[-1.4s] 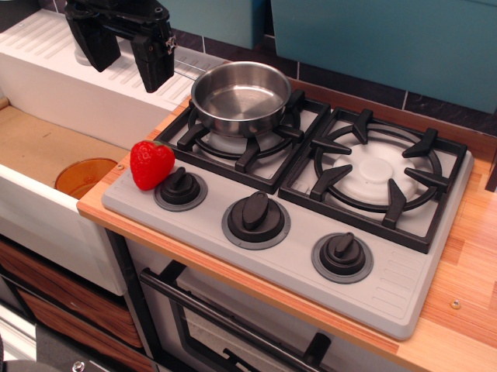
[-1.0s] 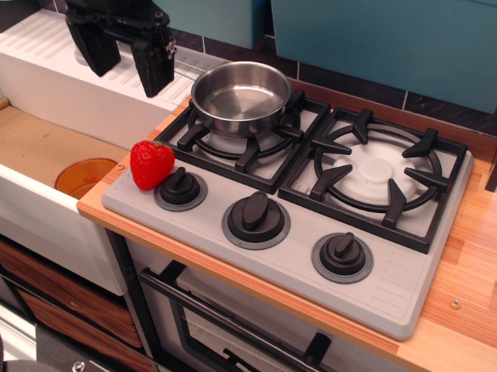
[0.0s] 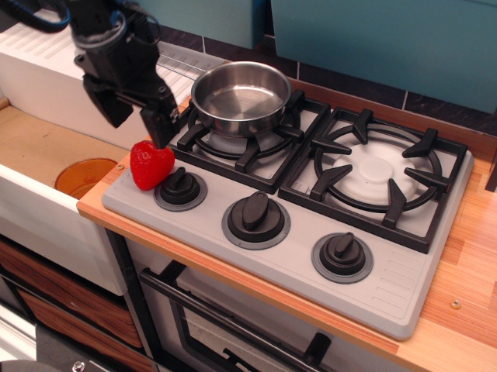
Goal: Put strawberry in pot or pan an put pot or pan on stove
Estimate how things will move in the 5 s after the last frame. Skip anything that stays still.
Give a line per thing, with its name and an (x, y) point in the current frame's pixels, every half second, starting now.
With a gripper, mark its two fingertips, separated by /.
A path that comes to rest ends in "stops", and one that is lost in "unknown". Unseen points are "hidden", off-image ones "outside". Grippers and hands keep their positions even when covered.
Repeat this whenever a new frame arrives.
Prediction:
red toy strawberry: (151, 164) (149, 163) (146, 162) (141, 146) (129, 75) (160, 24) (228, 34) (252, 63) (240, 52) (220, 81) (248, 90)
black robot gripper: (119, 123)/(164, 145) (123, 137)/(163, 156) (127, 150)/(162, 167) (127, 147)/(160, 162) (109, 80)/(155, 95) (137, 31)/(188, 46) (202, 40)/(252, 57) (227, 69)/(274, 84) (214, 58)/(259, 71) (178, 45)/(225, 61) (173, 46)/(222, 65)

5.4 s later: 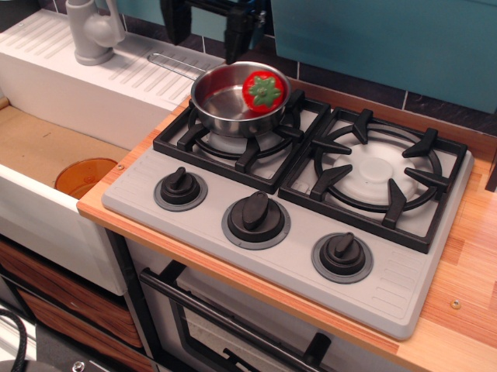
red toy strawberry: (263, 91) (262, 92) (262, 92) (264, 94) (260, 96) (246, 101) (231, 105) (210, 44) (278, 8) (307, 63) (329, 107)
steel pot with wire handle: (241, 98) (241, 98) (241, 98) (241, 98) (238, 100) (230, 104) (223, 108) (204, 52) (277, 19) (329, 74) (357, 115)
black robot gripper: (178, 44)/(231, 63) (209, 60)/(268, 80) (229, 76)/(285, 96) (233, 95)/(287, 116) (240, 110)/(285, 130) (248, 119)/(278, 132) (257, 127)/(271, 135) (248, 71)/(262, 77) (330, 42)/(344, 49) (377, 88)/(395, 98) (401, 130)/(418, 139)

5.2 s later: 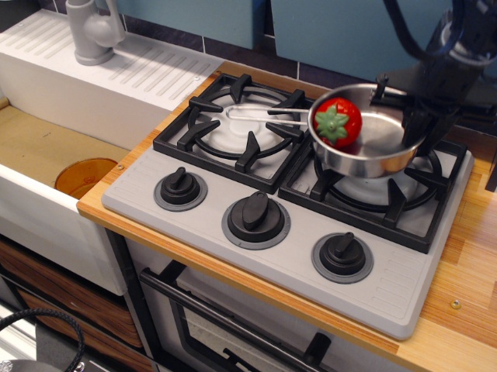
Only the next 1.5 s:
red toy strawberry: (337, 123) (342, 133) (339, 138) (339, 139)
steel pot with wire handle: (367, 130) (369, 140) (366, 145) (367, 146)
black robot gripper: (408, 146)/(424, 155) (409, 152)/(427, 158) (393, 151)/(429, 159) (371, 144)/(436, 160)

